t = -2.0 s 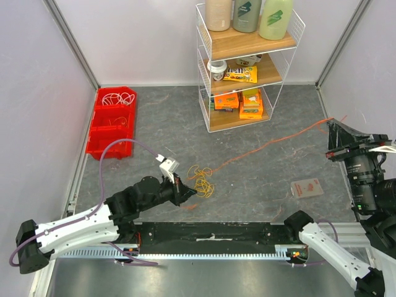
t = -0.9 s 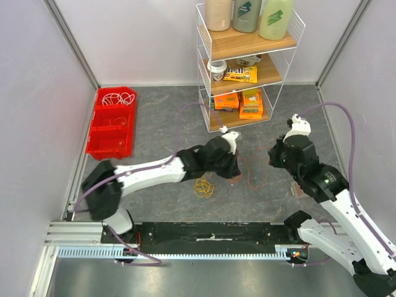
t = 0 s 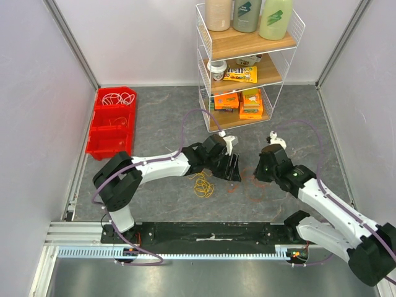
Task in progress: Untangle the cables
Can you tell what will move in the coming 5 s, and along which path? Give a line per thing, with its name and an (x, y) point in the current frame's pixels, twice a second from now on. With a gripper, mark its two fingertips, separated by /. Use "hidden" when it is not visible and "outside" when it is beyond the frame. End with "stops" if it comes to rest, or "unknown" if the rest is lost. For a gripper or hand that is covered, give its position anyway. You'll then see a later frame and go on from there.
orange cable: (250, 187) (245, 190) (245, 191) (246, 191) (242, 189) (212, 158) (146, 118) (115, 110) (114, 120) (110, 109) (110, 106)
robot's left gripper: (231, 177)/(240, 180) (222, 180)/(235, 184) (224, 178)/(238, 183) (229, 187)/(236, 191) (228, 186)/(228, 186) (210, 155)/(210, 155) (140, 101)/(140, 101) (103, 104)/(103, 104) (105, 115)/(105, 115) (100, 100)/(100, 100) (105, 96)/(105, 96)
robot's right gripper: (255, 173)/(255, 173) (243, 181)/(243, 181) (242, 176)/(247, 177) (248, 170)/(256, 171) (251, 169)/(260, 170) (253, 169)/(262, 169) (252, 169)/(262, 169) (251, 168)/(260, 168) (250, 168)/(259, 168) stops

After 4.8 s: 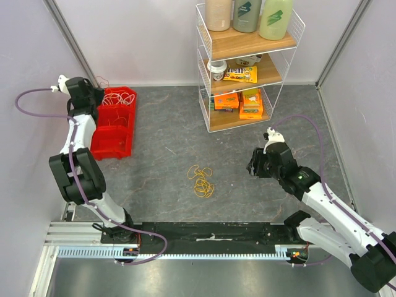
orange cable: (108, 102) (115, 114) (114, 121) (114, 120) (114, 120) (114, 122) stops
yellow cable: (200, 175) (200, 175) (200, 175) (200, 175) (200, 175) (200, 175) (200, 175) (200, 175) (201, 175) (199, 173) (177, 150)
yellow cable: (204, 187) (204, 187) (204, 187) (204, 187) (204, 187) (204, 187) (204, 187) (203, 187) (206, 185) (217, 183) (264, 150)
robot's left gripper: (101, 90)/(101, 90) (104, 110)/(104, 110) (99, 119)/(99, 119) (103, 114)/(103, 114) (108, 125)/(108, 125) (103, 121)/(104, 107) (177, 158)/(187, 153) (183, 196)/(192, 195) (190, 172)/(202, 172) (195, 171)/(195, 171) (158, 138)/(158, 138)
robot's right gripper: (248, 166)/(257, 166) (247, 167)/(256, 167) (246, 166)/(256, 166) (246, 168)/(256, 167) (246, 168)/(255, 168) (243, 170)/(253, 169) (218, 190)/(226, 187) (211, 193)/(216, 192) (217, 188)/(217, 188) (228, 187)/(228, 187) (284, 158)/(284, 158)

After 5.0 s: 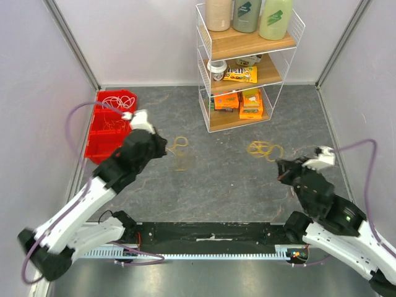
yellow cable: (179, 150) (156, 150) (172, 164) (190, 175) (198, 181) (211, 188) (217, 186) (220, 186) (225, 183) (209, 171) (199, 165)
yellow cable: (264, 150) (264, 157) hidden hidden (251, 166) stops
robot's left gripper: (165, 141)/(165, 141) (131, 141)/(131, 141) (173, 156)/(173, 156) (181, 165)/(181, 165) (181, 167)/(181, 167) (180, 178)/(189, 178) (195, 197)/(201, 199) (205, 195)/(213, 199) (211, 193)/(211, 193) (171, 170)/(171, 170) (142, 154)/(142, 154)
robot's right gripper: (278, 159)/(278, 159) (284, 160)/(284, 160) (223, 181)/(236, 176) (196, 185)/(203, 180) (200, 176)/(200, 176) (219, 182)/(219, 182) (225, 181)/(225, 181) (226, 181)/(226, 181) (229, 181)/(229, 181) (292, 154)/(292, 154) (300, 155)/(300, 155)

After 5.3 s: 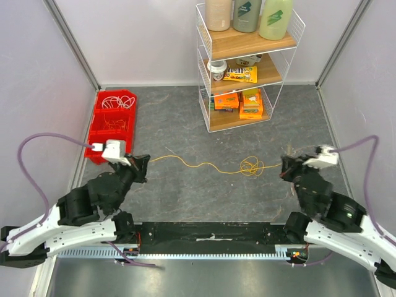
yellow cable: (198, 165) (208, 194) (211, 210) (210, 212) (210, 212) (206, 207) (198, 199) (136, 164) (90, 142) (92, 143) (111, 149)
robot's left gripper: (149, 155)/(149, 155) (192, 184)/(192, 184) (198, 187)/(211, 194) (195, 201)/(214, 199) (206, 203)/(223, 190) (199, 211)/(210, 201) (198, 191)/(198, 191) (119, 144)/(119, 144) (95, 138)/(95, 138) (99, 135)/(99, 135) (114, 148)/(114, 148)
robot's right gripper: (282, 155)/(282, 155) (221, 187)/(221, 187) (230, 177)/(247, 175) (239, 174)/(256, 173) (243, 173)/(260, 172) (249, 173)/(266, 172) (249, 173)/(266, 173) (246, 176)/(263, 175) stops

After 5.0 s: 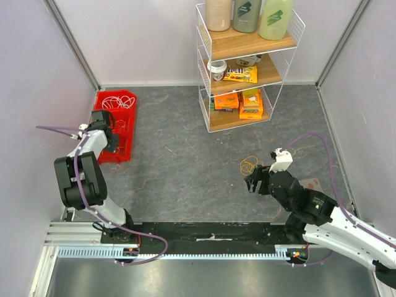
yellow cable: (250, 166) (250, 166) (250, 166) (250, 166) (233, 173) (213, 173) (205, 170) (204, 175) (204, 178) (204, 178) (202, 170)
robot's left gripper: (115, 148)/(115, 148) (110, 147)/(115, 131) (179, 162)/(191, 156) (201, 196)/(208, 197) (205, 194)/(212, 195) (195, 182)/(203, 184) (193, 177)/(201, 178) (189, 172)/(196, 175) (185, 172)/(191, 176) (193, 172)/(200, 176) (163, 159)/(163, 159)
robot's right gripper: (246, 177)/(262, 176) (240, 179)/(257, 177) (259, 166)/(274, 170) (258, 166)/(263, 167) (250, 173)/(250, 173) (220, 168)/(220, 168) (214, 167)/(214, 167) (212, 171)/(212, 171) (213, 174)/(213, 174) (213, 175)/(213, 175) (226, 164)/(226, 164)

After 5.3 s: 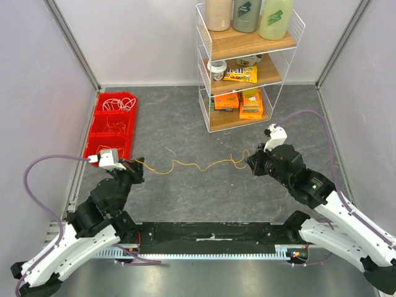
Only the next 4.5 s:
yellow cable: (201, 165) (181, 162) (113, 181) (137, 185) (163, 189) (189, 193) (190, 193) (190, 193) (188, 188) (149, 152)
robot's left gripper: (143, 157)/(143, 157) (104, 152)/(104, 152) (78, 154)/(78, 154) (132, 145)/(132, 145) (174, 169)/(174, 169) (167, 181)/(186, 181) (169, 201)/(183, 188) (177, 199)/(184, 187) (179, 193)/(179, 193) (141, 144)/(141, 144)
robot's right gripper: (247, 159)/(247, 159) (262, 160)/(262, 160) (274, 163)/(277, 164) (250, 165)/(261, 165) (242, 168)/(254, 167) (240, 171)/(252, 169) stops

